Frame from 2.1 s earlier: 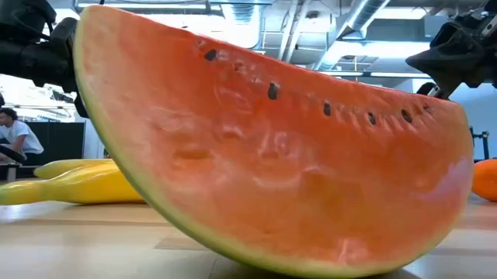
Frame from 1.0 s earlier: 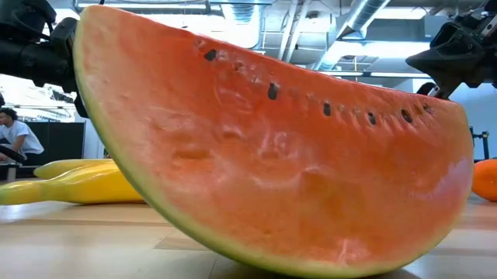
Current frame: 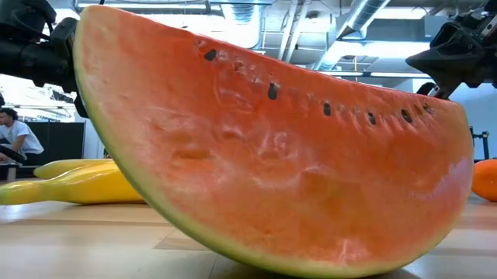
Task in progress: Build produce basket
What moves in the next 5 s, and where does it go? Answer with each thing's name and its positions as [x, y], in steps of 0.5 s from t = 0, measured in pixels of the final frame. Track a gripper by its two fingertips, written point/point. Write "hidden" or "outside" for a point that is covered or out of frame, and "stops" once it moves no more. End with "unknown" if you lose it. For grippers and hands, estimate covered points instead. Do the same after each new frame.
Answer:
robot's left gripper: [130, 81]/[130, 81] [130, 81]/[130, 81] [130, 81]/[130, 81] [130, 81]/[130, 81] [131, 82]/[131, 82] [130, 86]/[131, 84] [111, 75]/[115, 72] [117, 92]/[123, 92] [109, 124]/[115, 127] [121, 130]/[128, 133] [118, 132]/[125, 134]
robot's right gripper: [411, 62]/[408, 66] [411, 62]/[408, 66] [405, 44]/[403, 49] [400, 46]/[398, 51] [398, 25]/[396, 29] [398, 18]/[396, 22] outside outside outside stops

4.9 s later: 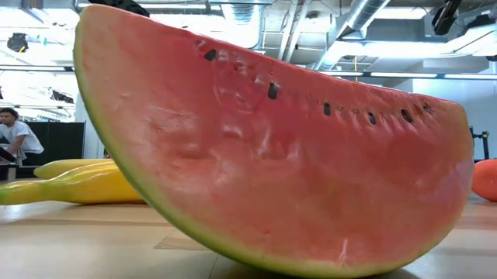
robot's left gripper: [118, 132]/[124, 134] [117, 133]/[124, 134] [120, 134]/[127, 134] [116, 138]/[123, 139] [123, 139]/[130, 140] [132, 133]/[139, 133] [130, 134]/[137, 134] [129, 134]/[136, 134] [129, 134]/[135, 134] [129, 134]/[135, 134] [131, 136]/[138, 136]

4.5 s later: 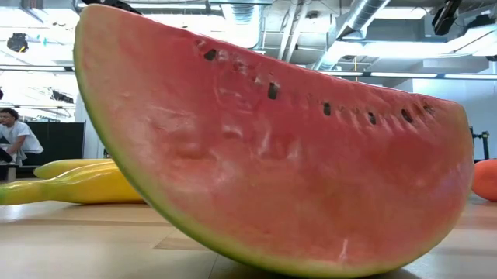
robot's left gripper: [129, 134]/[135, 134] [131, 136]/[138, 136] [131, 145]/[139, 145] [133, 144]/[134, 144] [143, 130]/[143, 130] [189, 49]/[189, 49] [236, 71]/[236, 71] [245, 123]/[245, 123] [242, 129]/[242, 129] [241, 131]/[242, 131] [238, 128]/[241, 128]

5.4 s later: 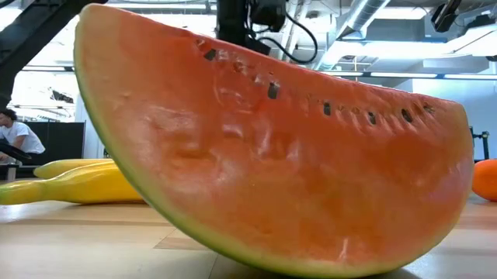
robot's left gripper: [223, 94]/[224, 94] [193, 74]/[193, 74] [160, 94]/[160, 94] [157, 50]/[157, 50] stops
robot's right gripper: outside outside outside [399, 49]/[400, 51] [408, 94]/[415, 97] [375, 116]/[386, 120] [370, 138]/[381, 141] [369, 145]/[379, 147] [364, 143]/[374, 146] [369, 145]/[378, 147] [367, 158]/[376, 159]

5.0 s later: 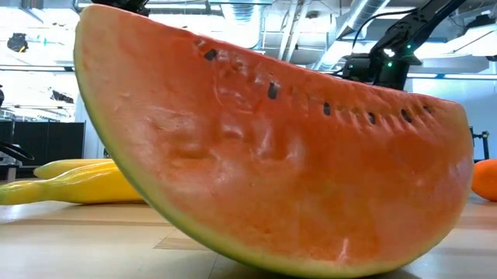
green lime: hidden hidden hidden hidden hidden [312, 39] [299, 78] hidden hidden hidden hidden
robot's right gripper: [367, 158]/[376, 159] [367, 151]/[376, 153] [362, 149]/[371, 151] [365, 158]/[369, 159] [365, 133]/[365, 133] [329, 29]/[329, 29] [293, 66]/[293, 66] [288, 120]/[288, 120] [289, 144]/[289, 144] [289, 143]/[290, 143] [293, 144]/[296, 145]

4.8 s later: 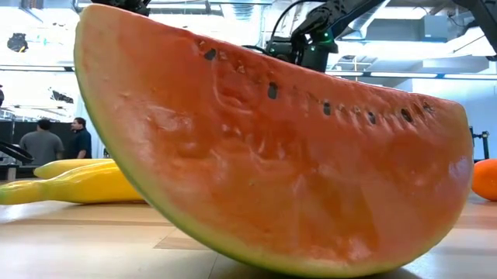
robot's right gripper: [293, 144]/[293, 144] [293, 144]/[296, 145] [294, 88]/[294, 89] [296, 101]/[296, 101] [290, 167]/[290, 167] [280, 167]/[280, 167] [297, 180]/[297, 180] [296, 187]/[296, 187] [283, 173]/[283, 173] [284, 183]/[284, 183] [286, 190]/[286, 190]

